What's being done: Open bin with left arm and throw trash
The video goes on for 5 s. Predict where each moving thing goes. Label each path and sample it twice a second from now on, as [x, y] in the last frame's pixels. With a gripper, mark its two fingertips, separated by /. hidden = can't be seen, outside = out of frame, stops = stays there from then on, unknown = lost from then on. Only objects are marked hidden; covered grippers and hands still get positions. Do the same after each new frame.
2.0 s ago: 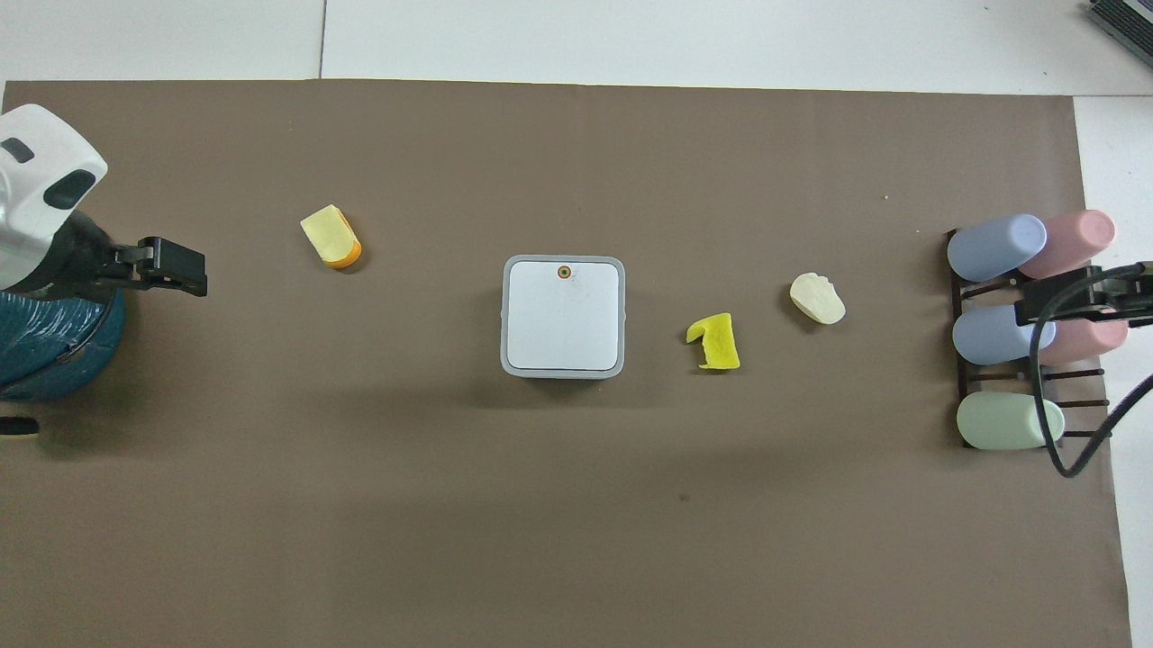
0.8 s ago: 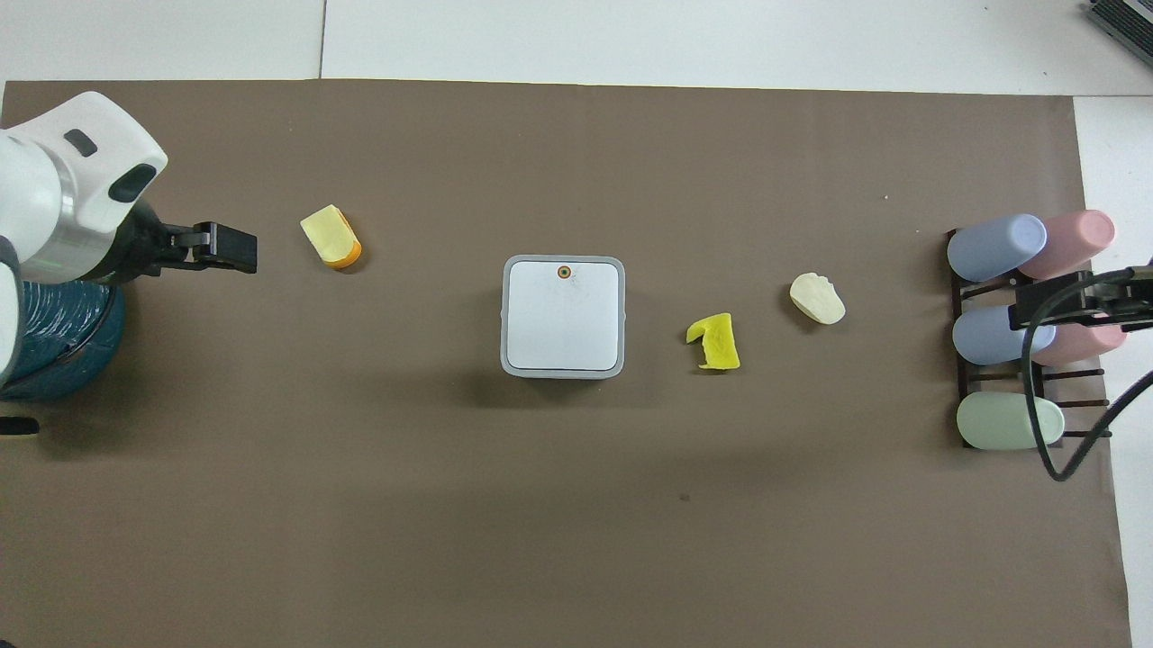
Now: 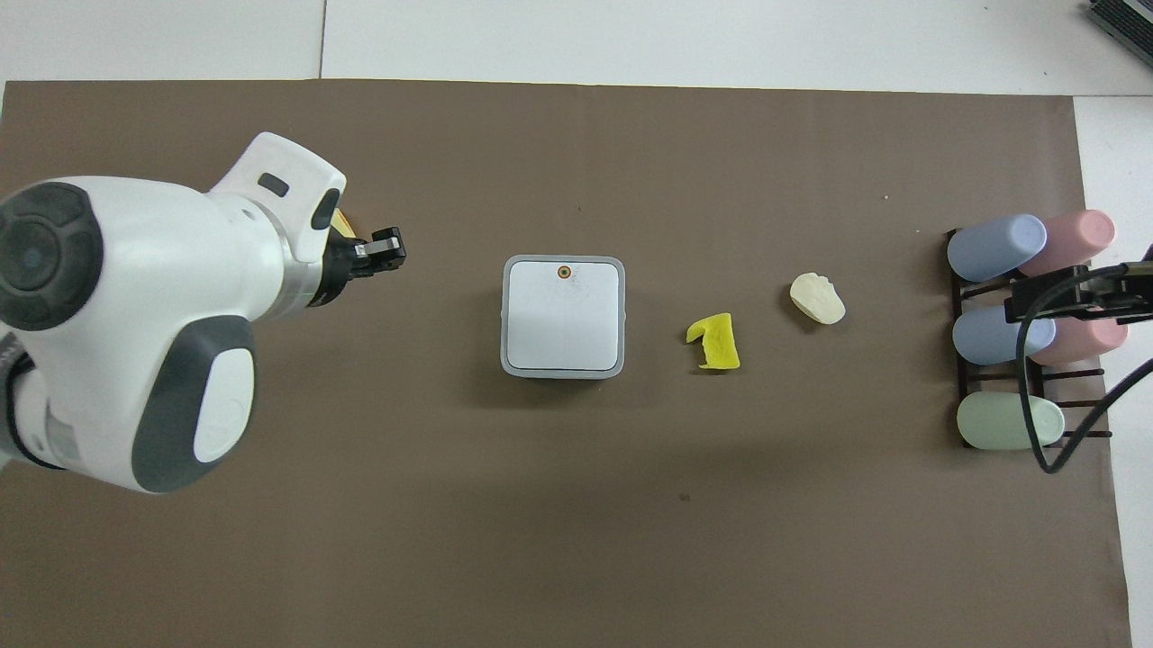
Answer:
white bin lid: [564, 315] [564, 315] [564, 315] [564, 315] [564, 315] [564, 315] [563, 325] [562, 346] stops
off-white food scrap: [818, 299] [818, 299] [818, 299] [818, 299] [818, 299] [818, 299] [817, 298] [815, 297] [734, 286] [612, 299] [557, 315]
robot's left gripper: [391, 256]/[367, 264] [518, 285]/[503, 290] [537, 271]/[531, 273] [549, 273]/[545, 275] [558, 278]/[554, 279] [565, 277]/[558, 279] [495, 220]/[488, 224] [380, 216]/[368, 221] [362, 227]/[306, 245] [358, 230]/[304, 248] [349, 243]/[327, 250]
robot's right gripper: [1118, 311]/[1014, 310] [1116, 313]/[1013, 312] [1112, 315]/[1009, 314] [1047, 277]/[956, 282] [887, 249]/[819, 267] [830, 260]/[778, 292] [822, 287]/[786, 315] [823, 304]/[811, 310] [743, 281]/[735, 281] [599, 282]/[592, 279] [577, 309]/[554, 302]

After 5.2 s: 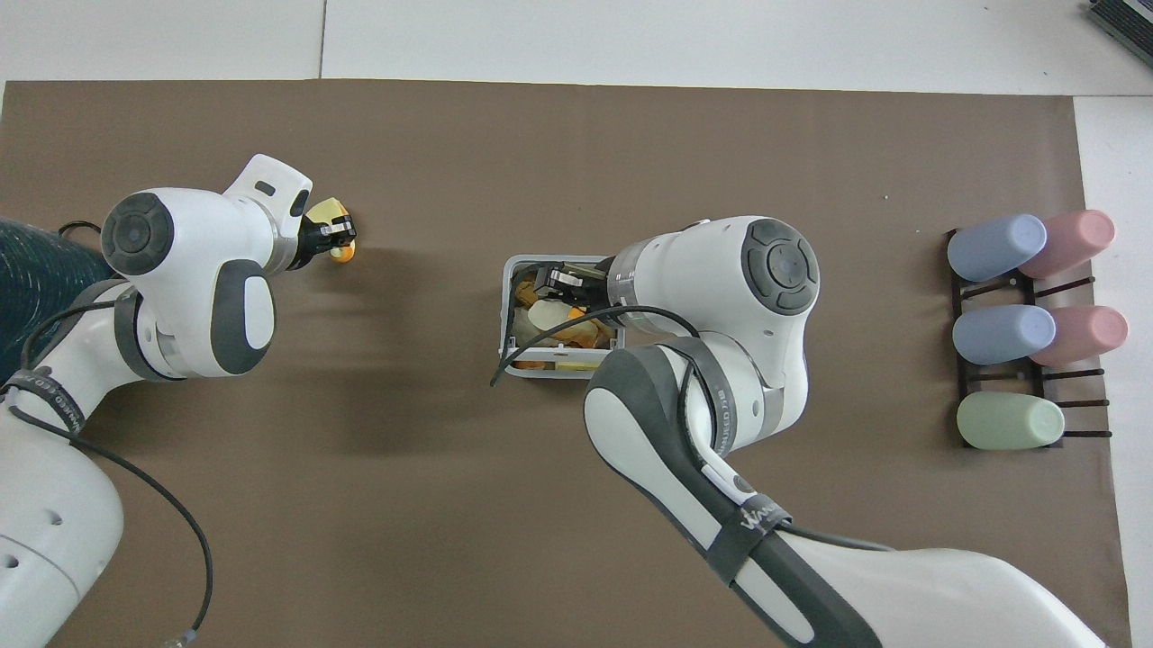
pale yellow chunk with orange edge: [331, 230] [363, 200] [466, 203] [556, 280] [533, 310] [530, 320] stops
off-white food scrap: [551, 317] [533, 301] [533, 301] [533, 304] hidden [539, 292] stops
yellow and green scrap: hidden hidden [715, 342] [715, 342] [715, 340] [718, 333] [693, 284] [569, 280] [560, 303] [588, 307] [593, 308]
robot's left gripper: [342, 237]/[335, 239] [372, 208]/[367, 210] [472, 212]/[466, 215] [564, 287]/[550, 290] [588, 286]/[520, 301] [589, 282]/[511, 299] [387, 225]/[303, 252] [131, 237]/[30, 254] [113, 244]/[8, 256] [121, 240]/[19, 250] [118, 240]/[16, 250]
robot's right gripper: [588, 307]/[547, 293] [605, 298]/[542, 276] [715, 259]/[647, 257] [778, 307]/[721, 322] [755, 330]/[717, 340] [727, 332]/[726, 332] [708, 283]/[707, 283] [581, 281]/[580, 280] [576, 303]/[571, 301] [637, 280]/[582, 267] [794, 225]/[718, 214]

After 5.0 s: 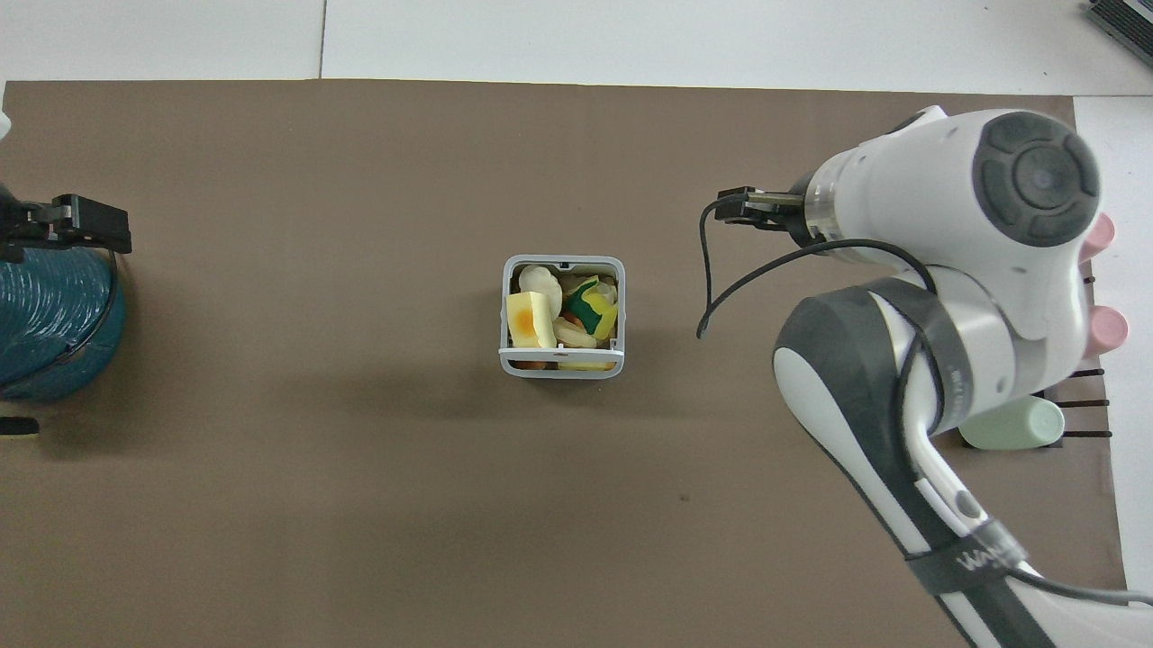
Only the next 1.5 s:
robot's right gripper: [810, 226]/[733, 214] [1000, 272]/[906, 260] [1111, 316]/[1005, 300] [1108, 323]/[1002, 308]

